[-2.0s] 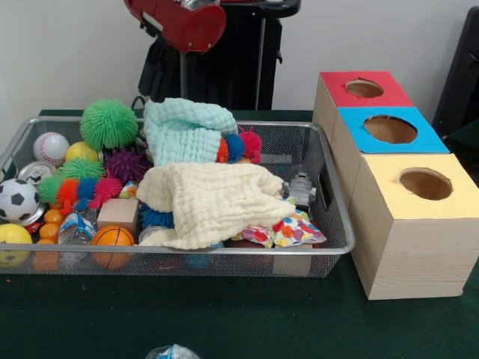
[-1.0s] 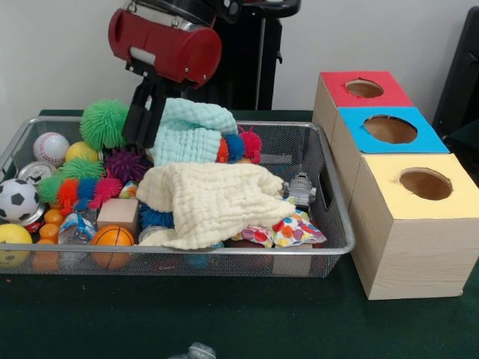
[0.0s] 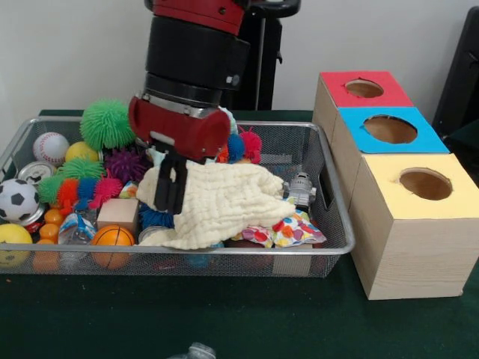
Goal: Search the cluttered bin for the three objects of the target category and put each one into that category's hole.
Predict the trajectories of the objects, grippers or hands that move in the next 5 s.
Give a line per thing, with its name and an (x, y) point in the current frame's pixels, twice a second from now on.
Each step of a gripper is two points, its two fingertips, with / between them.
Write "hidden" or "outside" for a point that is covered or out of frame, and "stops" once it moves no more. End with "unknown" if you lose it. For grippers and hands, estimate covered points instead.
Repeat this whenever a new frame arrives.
gripper: (156, 211)/(156, 211) (207, 174)/(207, 174) (191, 167)/(191, 167) (164, 171)/(164, 171) (173, 185)/(173, 185) (209, 221)/(184, 209) (209, 254)/(172, 239) (186, 291)/(149, 278) (192, 315)/(156, 303) (219, 325)/(181, 315) (250, 338)/(211, 330)

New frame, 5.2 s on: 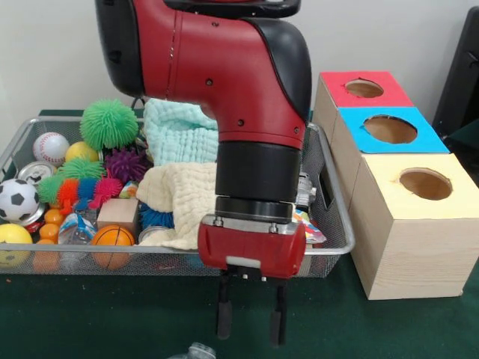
gripper: (261, 344)/(222, 337) (261, 345)/(223, 338) (236, 342)/(198, 333) (215, 346)/(176, 336) (201, 347)/(163, 336) (200, 347)/(162, 337) (200, 347)/(162, 337) (200, 347)/(163, 337) (200, 347)/(163, 337) (208, 348)/(171, 338) (212, 350)/(175, 340)

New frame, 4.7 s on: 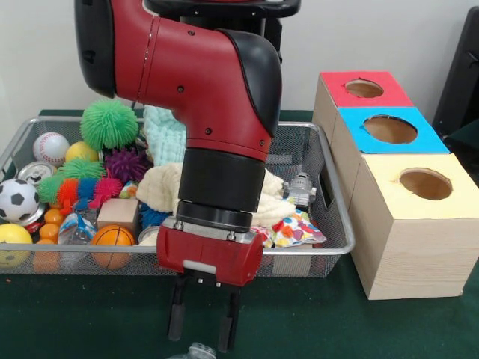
gripper: (211, 349)/(174, 339) (213, 351)/(176, 341) (207, 351)/(172, 341) (197, 350)/(163, 339) (200, 352)/(165, 343) (204, 356)/(168, 347) (208, 356)/(172, 348) outside/(187, 351) outside/(191, 352) (227, 352)/(192, 344) (218, 343)/(184, 333)

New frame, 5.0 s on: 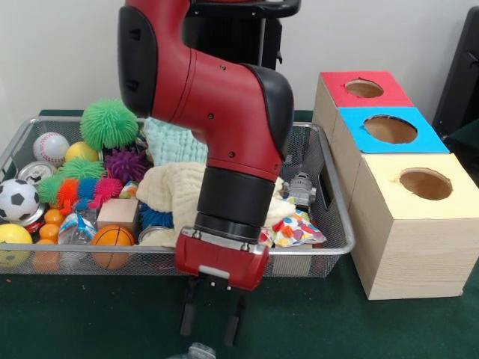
clear plastic bottle: (195, 354) (195, 354) (195, 354) (195, 354) (195, 354) (195, 354) (177, 357) stops
gripper: (219, 343)/(185, 334) (204, 341)/(171, 330) (200, 342)/(168, 331) (199, 347)/(166, 336) (190, 356)/(157, 345) outside/(171, 353) outside/(198, 356) (239, 358)/(207, 350) (211, 351)/(179, 341) (187, 346)/(156, 335) (182, 355)/(151, 344)

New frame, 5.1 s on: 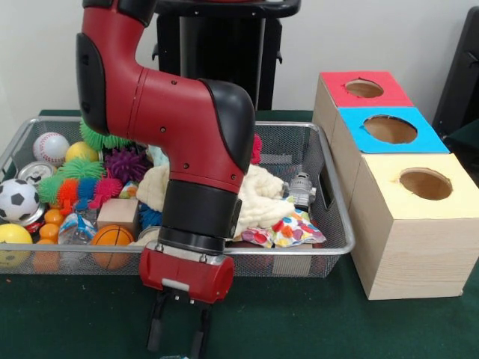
gripper: outside/(153, 350) outside/(163, 357) outside outside (205, 334)/(205, 334) (191, 291)/(191, 291) (210, 295)/(168, 286) (209, 301)/(167, 292) (221, 329)/(179, 322) (221, 347)/(183, 341) (178, 357)/(140, 351)

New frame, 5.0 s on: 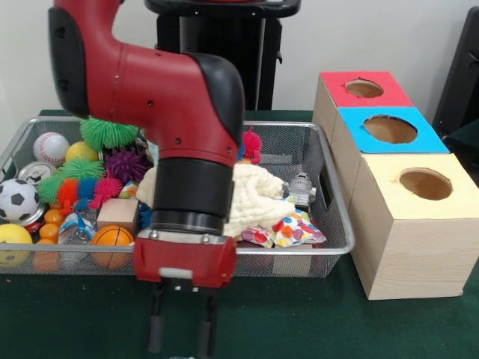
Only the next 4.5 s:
gripper: (194, 355)/(156, 350) outside/(106, 356) outside outside outside outside outside (130, 356)/(95, 351) (130, 342)/(94, 336) (224, 350)/(185, 347)

